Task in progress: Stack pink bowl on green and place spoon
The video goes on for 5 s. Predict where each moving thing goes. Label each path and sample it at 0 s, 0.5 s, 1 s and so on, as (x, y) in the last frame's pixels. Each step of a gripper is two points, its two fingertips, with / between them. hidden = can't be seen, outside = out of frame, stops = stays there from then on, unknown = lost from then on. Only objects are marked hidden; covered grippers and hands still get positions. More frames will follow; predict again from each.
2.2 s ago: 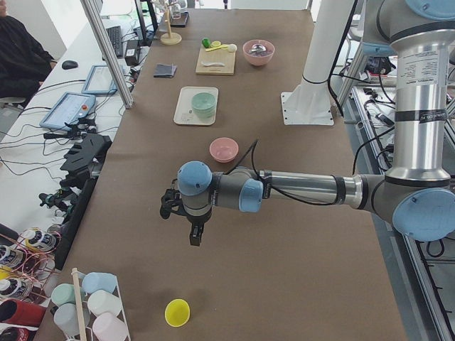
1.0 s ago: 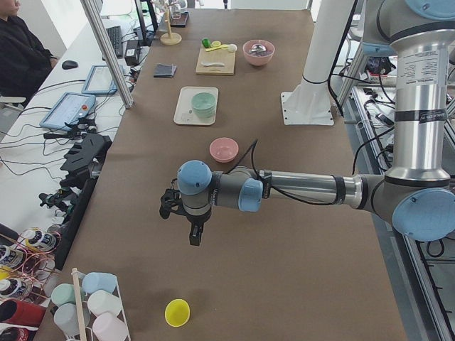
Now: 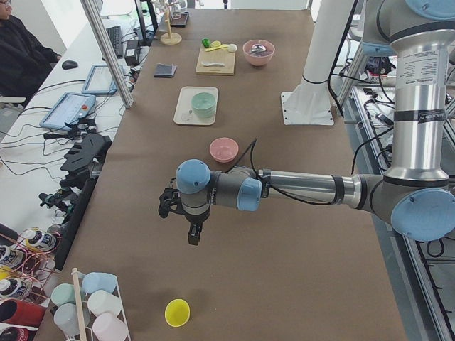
robot's left gripper: (197, 240)/(202, 215) (196, 239)/(201, 215) (196, 239)/(201, 215) (196, 239)/(201, 215) (195, 239)/(201, 215) (195, 239)/(201, 214) (195, 238)/(200, 214) (189, 229)/(196, 205) (177, 214)/(187, 192) (179, 183)/(184, 162) (204, 161)/(205, 143)

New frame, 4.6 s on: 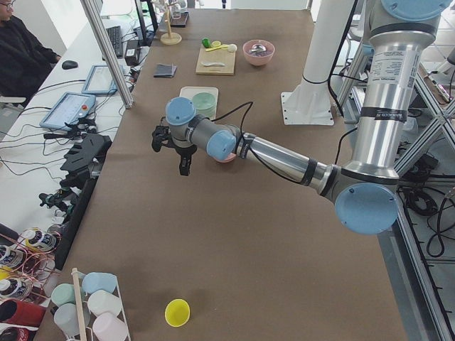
small pink bowl: (224, 150) (224, 150) (224, 150) (224, 146) (224, 143) (215, 127) (201, 103) (193, 90) stops
robot's left gripper: (186, 174)/(190, 153) (211, 162)/(212, 144) (220, 166)/(220, 150) (219, 164)/(220, 154) (223, 158)/(223, 157) (218, 139)/(218, 138) (201, 109)/(201, 108) (197, 99)/(197, 98) stops
robot's right gripper: (226, 8)/(227, 3) (226, 8)/(227, 3) (226, 9)/(227, 4) (226, 9)/(227, 4) (225, 8)/(225, 4) (216, 10)/(217, 6) (211, 36)/(213, 30) (214, 58)/(214, 50) (215, 63)/(215, 56) (216, 65)/(216, 60) (216, 65)/(216, 64)

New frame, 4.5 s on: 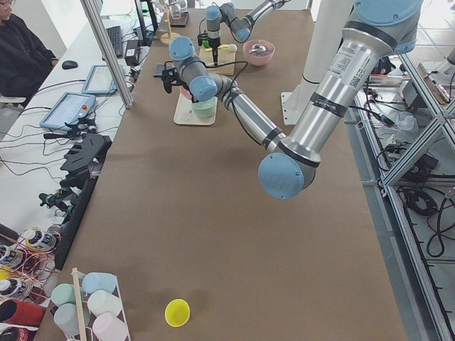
small pink bowl: (193, 89) (196, 89) (199, 89) (202, 91) (203, 95) (203, 99) stops
white spoon: (213, 64) (209, 62) (206, 60) (204, 58) (202, 57) (200, 57) (200, 57) (199, 56) (198, 59) (199, 70) (201, 81)
robot's left gripper: (197, 99)/(197, 99) (197, 99)/(197, 98) (200, 98)/(199, 98) (203, 99)/(203, 99) (201, 103)/(201, 102) (203, 105)/(203, 105) (204, 107)/(204, 106) (203, 108)/(203, 103) (191, 108)/(191, 92) (180, 128)/(181, 110) (180, 137)/(181, 118)
robot's right gripper: (216, 65)/(216, 60) (216, 65)/(216, 64) (212, 63)/(212, 61) (207, 59)/(207, 58) (205, 58)/(205, 57) (205, 58)/(205, 57) (204, 58)/(204, 57) (204, 58)/(204, 57) (199, 59)/(200, 58) (198, 72)/(199, 71) (204, 83)/(204, 82)

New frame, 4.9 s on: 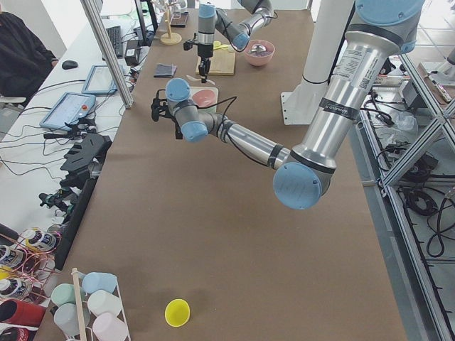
white spoon: (200, 80) (204, 86) (207, 92) (210, 98) stops
robot's left gripper: (180, 136)/(182, 117) (180, 138)/(181, 119) (180, 137)/(181, 118) (180, 137)/(181, 118) (179, 137)/(181, 119) (170, 161)/(173, 142) (166, 197)/(170, 175) (183, 238)/(186, 214) (183, 242)/(189, 218) (197, 246)/(204, 222) (197, 245)/(202, 220)
robot's right gripper: (202, 82)/(203, 81) (211, 86)/(211, 85) (212, 84)/(213, 83) (209, 84)/(213, 80) (205, 75)/(210, 69) (207, 50)/(208, 43) (213, 25)/(212, 18) (220, 13)/(221, 8) (224, 13)/(225, 7) stops

